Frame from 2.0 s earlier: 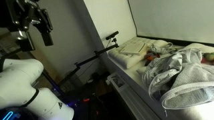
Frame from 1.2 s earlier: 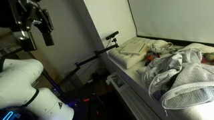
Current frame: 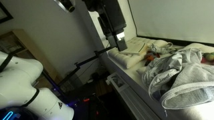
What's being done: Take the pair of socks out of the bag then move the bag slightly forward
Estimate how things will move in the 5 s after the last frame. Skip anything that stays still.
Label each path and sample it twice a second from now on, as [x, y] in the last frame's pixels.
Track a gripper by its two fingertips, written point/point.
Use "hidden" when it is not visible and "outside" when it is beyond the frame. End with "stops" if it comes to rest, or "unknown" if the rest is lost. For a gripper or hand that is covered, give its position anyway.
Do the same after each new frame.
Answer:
grey mesh laundry bag: [182, 79] [182, 79] [182, 79] [182, 79] [182, 79] [182, 79] [182, 79] [182, 79] [182, 79] [183, 77] [184, 75]
dark grey and blue pair of socks: [175, 85] [175, 85] [175, 85] [175, 85] [175, 85] [175, 85] [175, 85] [175, 85] [175, 85] [175, 84] [176, 81]
gripper: [123, 49]/[114, 47] [137, 60]/[125, 55] [140, 62]/[127, 56] [155, 69]/[139, 62] [160, 79]/[144, 71] [167, 85]/[150, 76] [175, 89]/[158, 79] [177, 91]/[161, 81] [173, 92]/[161, 84] [174, 84]/[170, 82] [178, 74]/[177, 74]

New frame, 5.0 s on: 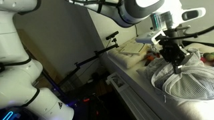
grey mesh laundry bag: [184, 75] [187, 65] [188, 55] [189, 45] [187, 65] [186, 68] stops
dark grey and blue pair of socks: [176, 81] [180, 66] [183, 53] [187, 40] [182, 71] [181, 75] stops
gripper: [178, 74]/[177, 74] [189, 53]/[188, 53] [194, 26]/[193, 27] [195, 19]/[195, 20] [194, 43]/[187, 43] [193, 54]/[173, 53] [183, 60]/[167, 58] [170, 71]/[168, 70] [175, 71]/[164, 68] [181, 70]/[160, 66] [192, 72]/[170, 67]

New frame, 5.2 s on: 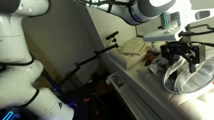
grey mesh laundry bag: [185, 69] [185, 69] [184, 69] [183, 70] [180, 73] [178, 74] stops
dark grey and blue pair of socks: [181, 75] [181, 75] [180, 76] [178, 77] [175, 79] [174, 80] stops
gripper: [193, 72]/[173, 67] [187, 67]/[180, 66] [175, 58]/[174, 58] [154, 66]/[153, 66] [144, 77]/[143, 77] [149, 80]/[138, 79] [157, 69]/[137, 70] [165, 64]/[144, 64] [174, 62]/[154, 61] [171, 70]/[152, 66] [168, 76]/[153, 68]

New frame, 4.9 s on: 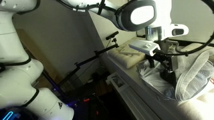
grey mesh laundry bag: [178, 75] [178, 75] [178, 75] [178, 75] [178, 75] [178, 75] [178, 74] [178, 70] [165, 67] [152, 64] [150, 65]
dark grey and blue pair of socks: [174, 81] [174, 81] [174, 81] [174, 81] [175, 81] [175, 81] [174, 80] [175, 67] [155, 64] [134, 60] [132, 61]
gripper: [168, 76]/[153, 68] [168, 79]/[157, 68] [171, 80]/[162, 68] [172, 80]/[165, 68] [175, 79]/[168, 67] [175, 80]/[169, 71] [174, 76]/[172, 73] [176, 61]/[175, 60] [154, 44]/[152, 44] [133, 52]/[131, 51] [128, 53]/[126, 52]

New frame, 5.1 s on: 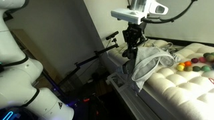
grey mesh laundry bag: [149, 65] [161, 68] [173, 72] [183, 77] [180, 80] [176, 79] [172, 77] [173, 82] [174, 85] stops
dark grey and blue pair of socks: [131, 61] [158, 61] [186, 62] [202, 63] [173, 64] [159, 64] [148, 64] [151, 75] [154, 84] [154, 73] [151, 54]
gripper: [131, 53]/[130, 52] [158, 51]/[156, 50] [187, 48]/[185, 47] [210, 48]/[208, 47] [170, 54]/[169, 53] [157, 54]/[155, 54] [146, 52]/[144, 51] [149, 63]/[146, 62] [146, 69]/[143, 69] [145, 62]/[142, 61] [143, 43]/[140, 43]

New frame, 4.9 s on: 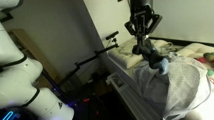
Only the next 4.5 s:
dark grey and blue pair of socks: [151, 56] [145, 36] [139, 18] [132, 18] [128, 14] [137, 35] [142, 60] [139, 63] stops
gripper: [143, 46]/[141, 47] [140, 24]/[138, 25] [131, 12]/[130, 13] [125, 12]/[123, 13] [121, 9]/[120, 10] [127, 3]/[125, 5] outside/[123, 7] [140, 0]/[124, 14] [147, 24]/[127, 33] [160, 41]/[141, 46]

